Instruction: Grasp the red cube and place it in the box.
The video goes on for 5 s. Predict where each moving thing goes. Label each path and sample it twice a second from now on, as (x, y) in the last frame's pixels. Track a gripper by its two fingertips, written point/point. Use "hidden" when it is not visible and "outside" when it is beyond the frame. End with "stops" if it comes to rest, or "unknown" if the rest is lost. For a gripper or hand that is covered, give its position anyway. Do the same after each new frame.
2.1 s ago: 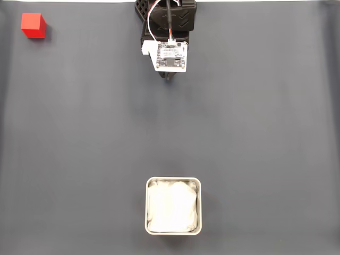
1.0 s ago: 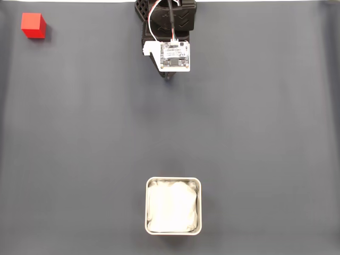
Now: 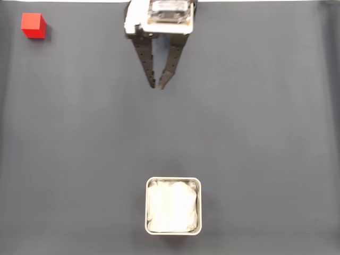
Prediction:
black robot gripper: (154, 88)/(161, 89) (128, 80)/(135, 84) (110, 68)/(115, 73) (91, 58)/(95, 64) (73, 49)/(75, 55) (53, 39)/(53, 45) (30, 27)/(30, 33) (25, 11)/(22, 24) (25, 6)/(17, 32) (23, 3)/(12, 37) (24, 4)/(13, 37)

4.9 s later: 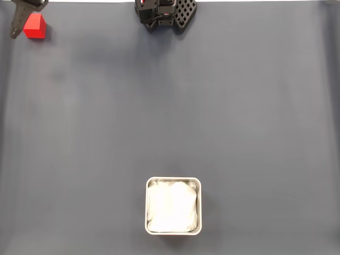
red cube: (34, 25) (34, 25) (34, 25) (34, 25) (34, 25) (34, 25) (34, 25) (33, 24) (32, 23) (30, 24) (30, 38)
black robot gripper: (24, 4)/(13, 38) (24, 3)/(13, 35) (27, 4)/(16, 36) (32, 7)/(22, 38) (37, 10)/(28, 41) (38, 15)/(30, 45) (35, 16)/(27, 44) (33, 16)/(25, 37) (32, 16)/(24, 33) (30, 17)/(22, 34) (28, 31)/(24, 50)

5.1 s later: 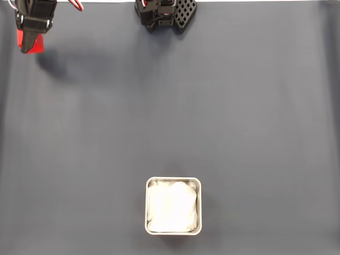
red cube: (30, 40) (27, 60) (31, 87) (42, 111) (61, 130) (83, 146) (105, 161) (124, 176) (141, 186) (155, 192) (166, 199)
black robot gripper: (28, 33)/(24, 52) (23, 54)/(23, 74) (23, 81)/(31, 102) (31, 106)/(46, 127) (48, 126)/(68, 146) (70, 145)/(93, 160) (92, 163)/(119, 174) (111, 180)/(139, 188) (128, 191)/(156, 198) (142, 198)/(171, 204) (152, 205)/(182, 210)

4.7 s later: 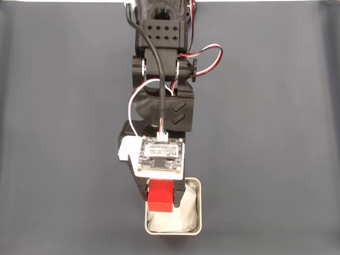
red cube: (160, 196) (169, 201) (168, 201) (171, 203) (174, 205) (173, 204) stops
black robot gripper: (147, 201)/(177, 207) (156, 207)/(185, 211) (155, 207)/(185, 212) (158, 210)/(188, 214) (160, 211)/(195, 211) (160, 211)/(217, 201) (160, 211)/(233, 198) (160, 211)/(233, 198) (161, 203)/(183, 202) (162, 166)/(171, 168) (163, 122)/(170, 124)

